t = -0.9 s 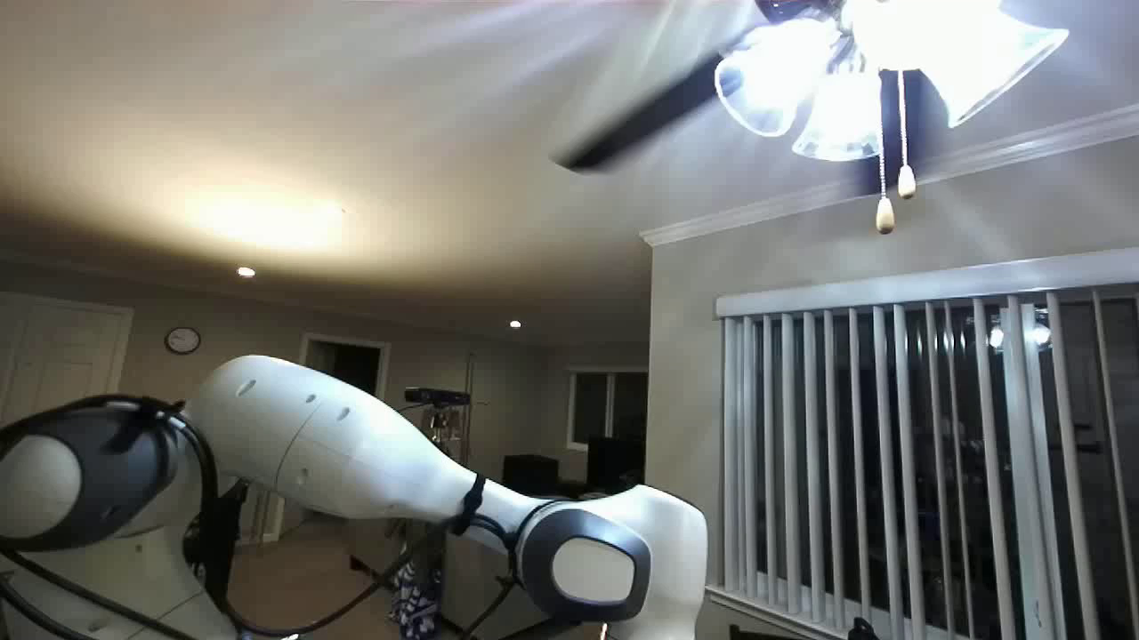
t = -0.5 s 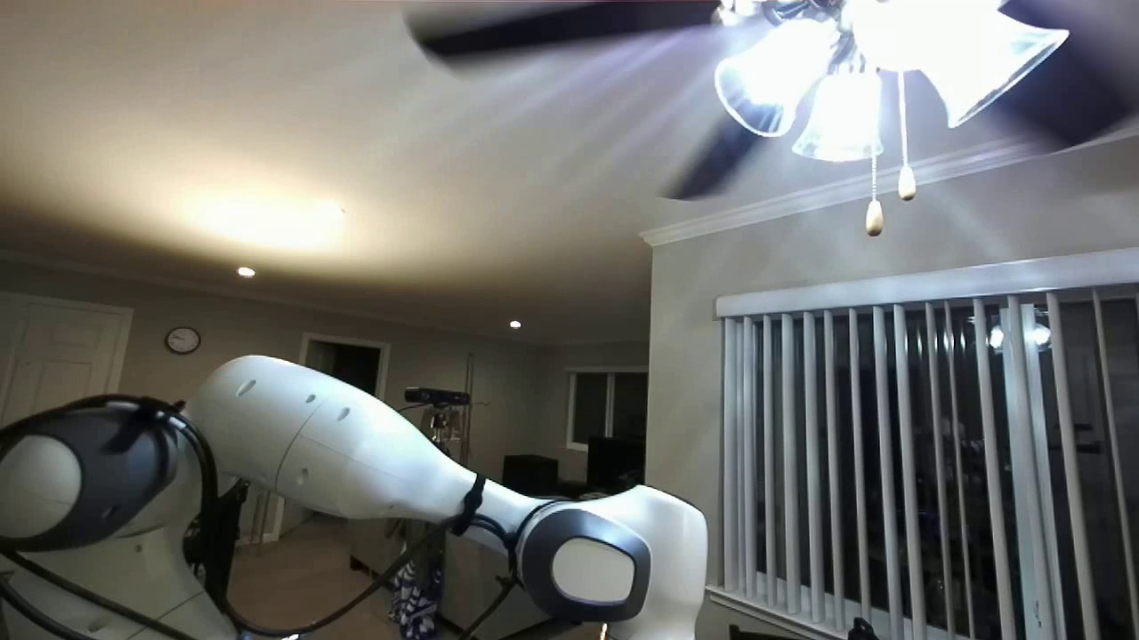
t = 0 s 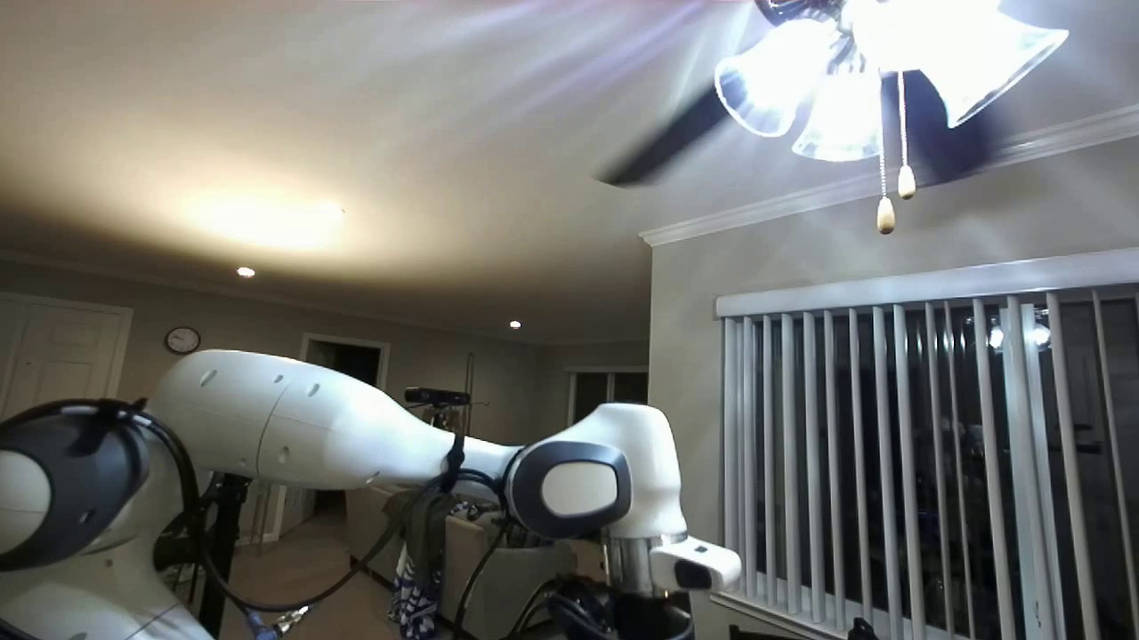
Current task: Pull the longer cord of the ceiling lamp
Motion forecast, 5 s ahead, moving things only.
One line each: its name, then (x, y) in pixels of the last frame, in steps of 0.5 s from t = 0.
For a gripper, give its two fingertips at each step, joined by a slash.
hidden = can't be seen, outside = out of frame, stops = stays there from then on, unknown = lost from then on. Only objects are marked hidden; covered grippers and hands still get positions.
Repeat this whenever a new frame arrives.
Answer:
gripper: outside (745, 578)/(706, 555) (748, 431)/(713, 420) (749, 434)/(714, 423) (787, 356)/(751, 350) (843, 276)/(803, 275) (858, 235)/(823, 243) (868, 211)/(836, 225) (858, 204)/(828, 220) (870, 204)/(844, 223) (878, 210)/(854, 232)

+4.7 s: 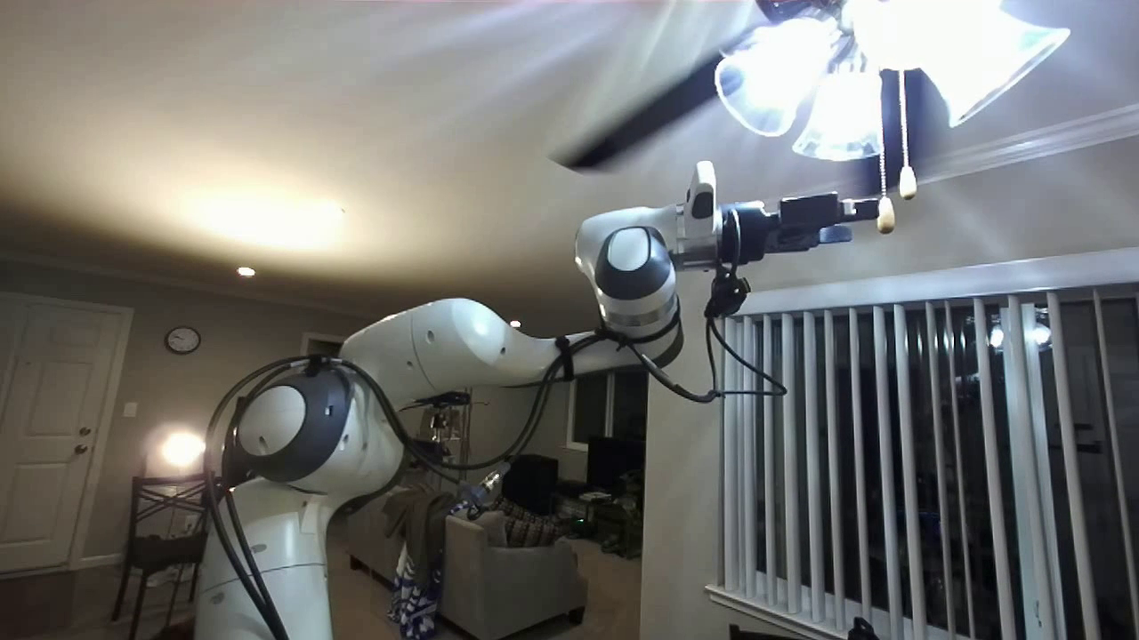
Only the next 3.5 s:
wooden knob of the longer pull cord: (885, 215) (886, 213) (887, 211) (887, 206) (885, 193) (882, 180) (890, 177) (909, 187)
gripper: (877, 210)/(852, 231) (873, 207)/(850, 230) (887, 211)/(874, 224) (913, 194)/(908, 199) (919, 210)/(914, 215) (898, 212)/(892, 218) (894, 207)/(877, 220) (906, 225)/(880, 238)

